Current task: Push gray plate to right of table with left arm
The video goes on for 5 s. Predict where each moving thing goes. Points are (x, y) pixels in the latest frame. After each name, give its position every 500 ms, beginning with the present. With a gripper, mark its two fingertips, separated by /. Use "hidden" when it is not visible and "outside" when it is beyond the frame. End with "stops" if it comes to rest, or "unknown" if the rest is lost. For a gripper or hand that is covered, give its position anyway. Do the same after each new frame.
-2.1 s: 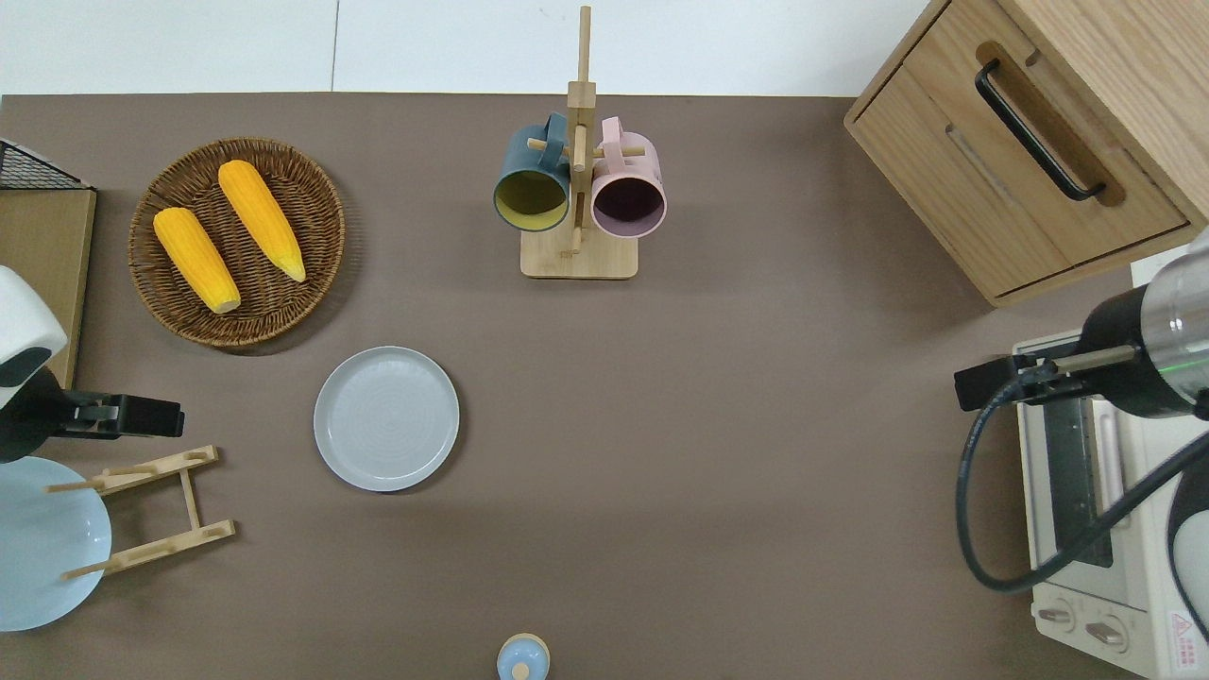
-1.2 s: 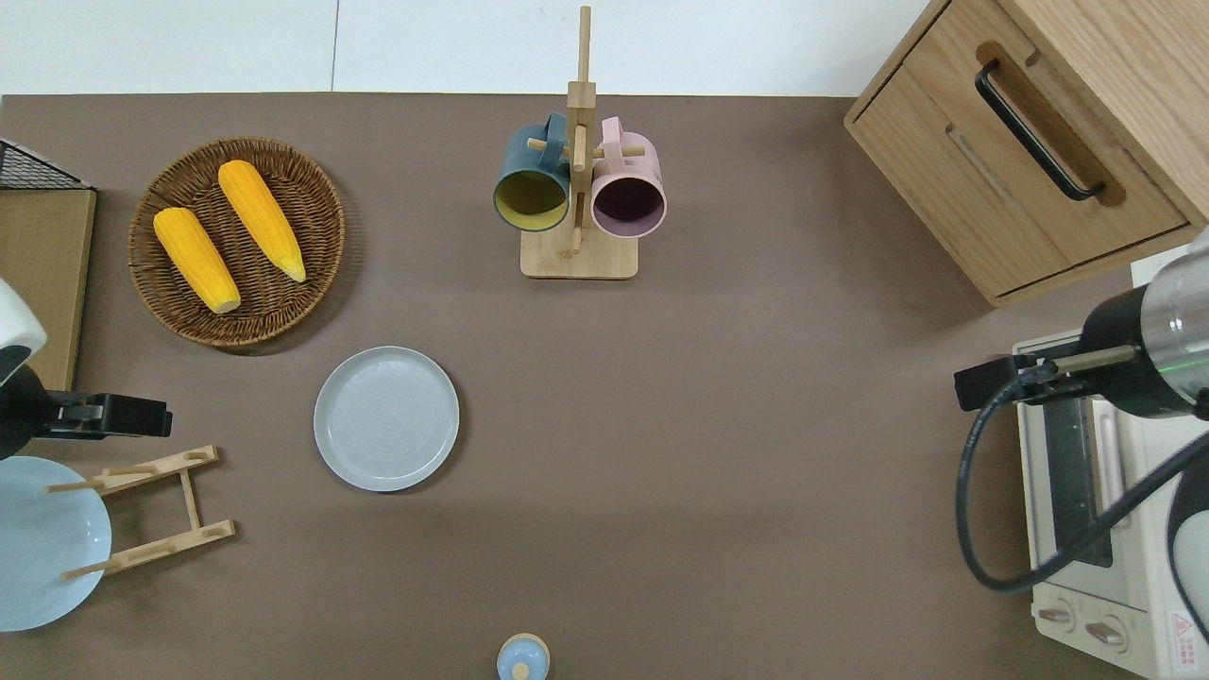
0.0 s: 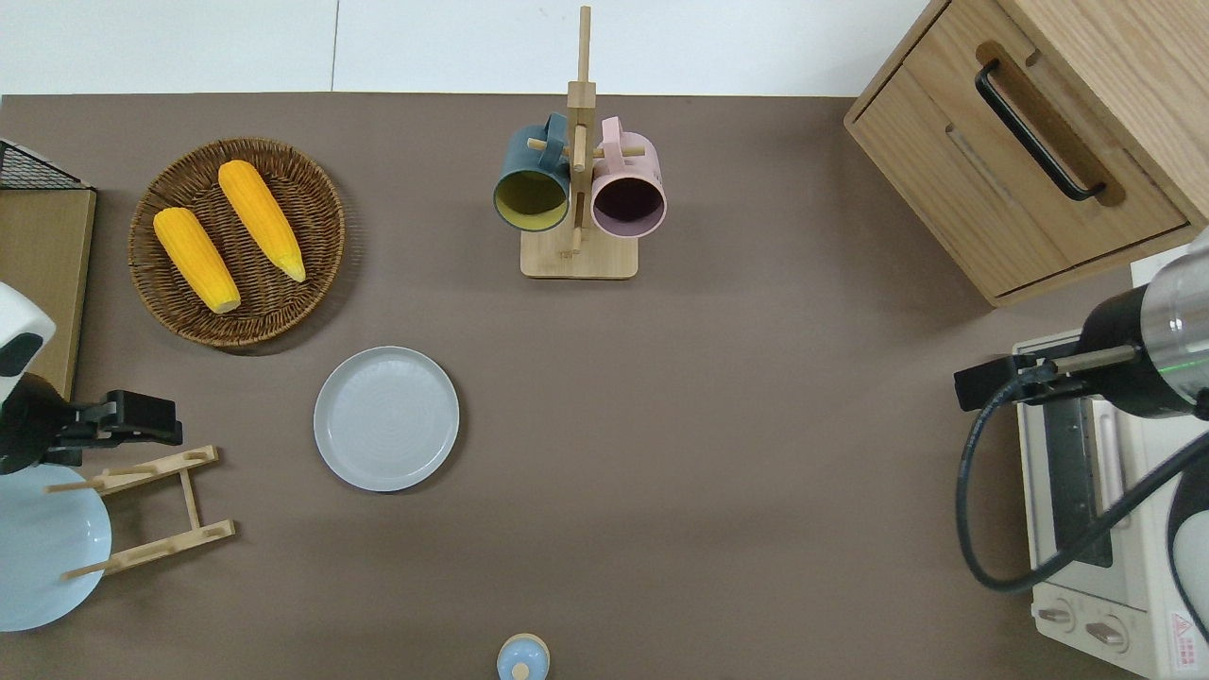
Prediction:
gray plate: (385, 417) (385, 417) (385, 417) (385, 417) (385, 417) (385, 417) (387, 417) (389, 416) (391, 416) (393, 415) (418, 415)
left gripper: (181, 425)/(181, 436) (227, 418)/(227, 429) (274, 417)/(274, 429) (339, 410)/(337, 421) (357, 406)/(353, 417) (361, 415)/(359, 425) (357, 418)/(354, 428) (353, 421)/(348, 430) (350, 423)/(344, 433) (352, 423)/(346, 432) (380, 423)/(375, 432)

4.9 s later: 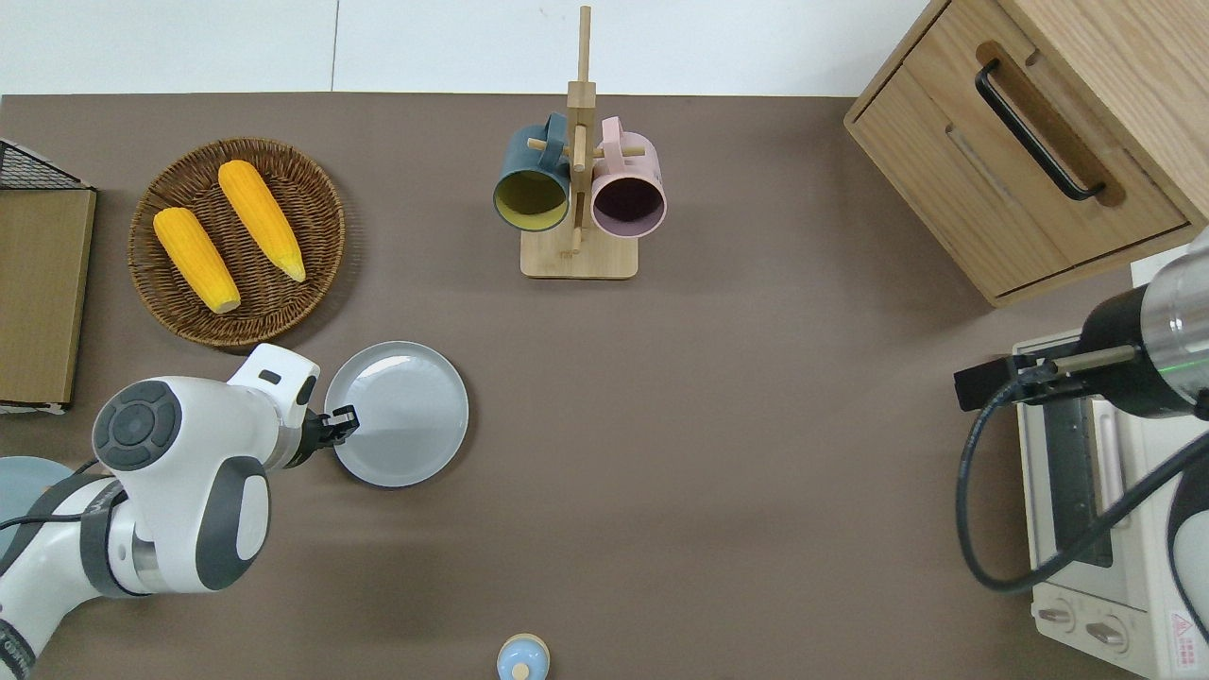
gray plate: (397, 414) (476, 418) (549, 415) (619, 408) (681, 404) (720, 411) (758, 418) (784, 423) stops
left gripper: (357, 421)/(351, 431) (445, 428)/(439, 436) (526, 428)/(520, 435) (603, 423)/(597, 430) (670, 421)/(664, 429) (710, 429)/(703, 436) (750, 437)/(743, 443) (784, 436)/(776, 441) (777, 424)/(770, 430) (759, 417)/(752, 424) (577, 386)/(571, 396)

